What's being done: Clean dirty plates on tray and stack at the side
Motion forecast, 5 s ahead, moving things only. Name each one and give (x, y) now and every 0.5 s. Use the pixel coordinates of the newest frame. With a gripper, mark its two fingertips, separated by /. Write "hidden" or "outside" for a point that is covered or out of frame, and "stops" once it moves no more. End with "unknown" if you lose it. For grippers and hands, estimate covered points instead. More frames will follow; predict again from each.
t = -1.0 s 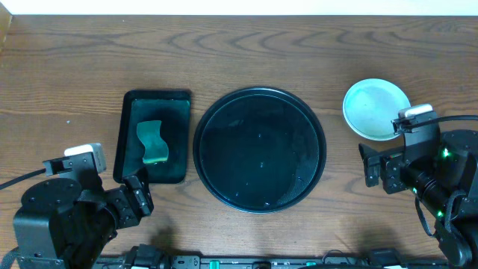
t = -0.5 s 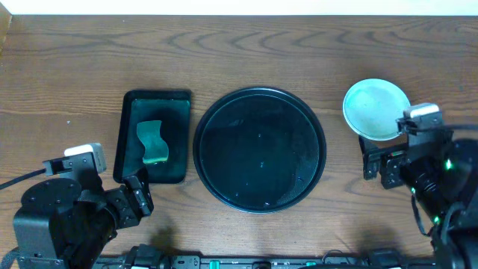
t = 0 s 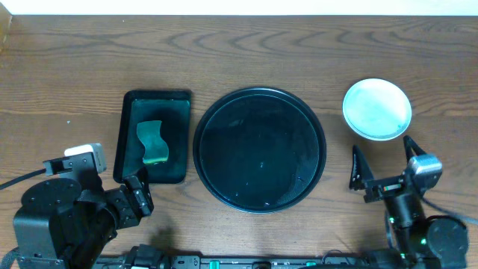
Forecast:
robot's left gripper: (104, 174)/(146, 166) (104, 174)/(146, 166) (104, 174)/(146, 166) (104, 174)/(146, 166) (104, 174)/(146, 166) (104, 174)/(146, 166) (100, 165)/(142, 157) (111, 129)/(149, 122) (119, 143)/(151, 136) (123, 147)/(153, 141) (134, 156)/(161, 149)
robot's right gripper: (356, 145)/(403, 137) (345, 150)/(386, 142) (341, 155)/(380, 149) (338, 157)/(377, 150) stops

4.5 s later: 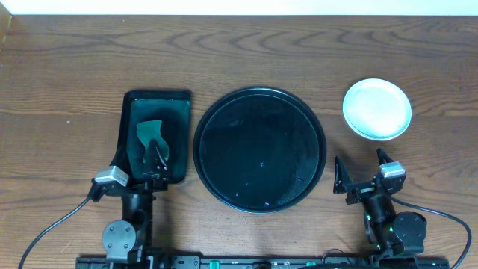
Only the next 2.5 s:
robot's left gripper: (123, 147)/(153, 141) (134, 156)/(161, 149) stops

